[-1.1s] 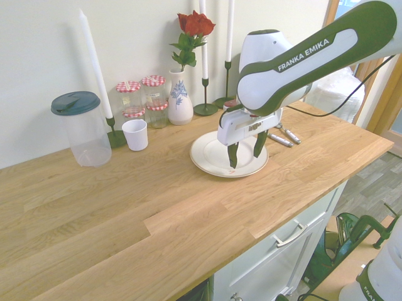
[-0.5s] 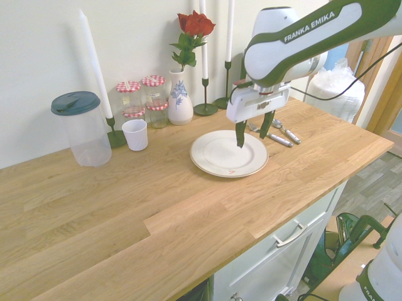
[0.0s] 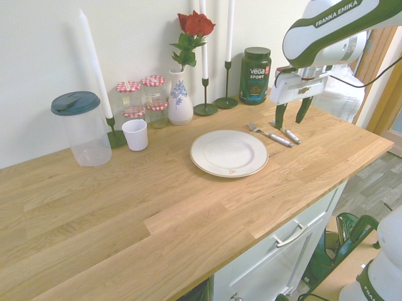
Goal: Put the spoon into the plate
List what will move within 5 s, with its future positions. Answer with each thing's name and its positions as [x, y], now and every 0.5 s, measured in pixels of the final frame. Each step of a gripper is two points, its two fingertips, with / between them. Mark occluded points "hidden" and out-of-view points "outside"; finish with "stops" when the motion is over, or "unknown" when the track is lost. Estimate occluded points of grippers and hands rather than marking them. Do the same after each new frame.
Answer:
metal spoon with white handle: [286, 131] [286, 131] [286, 131] [286, 131] [286, 131] [286, 130] [278, 118] [253, 110] [240, 130] [226, 149] [228, 150]
robot gripper with green fingers: [278, 129]/[298, 123] [289, 132]/[309, 126] [291, 135]/[310, 130] [293, 137]/[306, 134] [293, 139]/[298, 137] [291, 139]/[296, 137] [283, 126]/[288, 125] [260, 120]/[265, 118] [246, 139]/[252, 137] [233, 159]/[238, 156] [234, 160]/[240, 157]

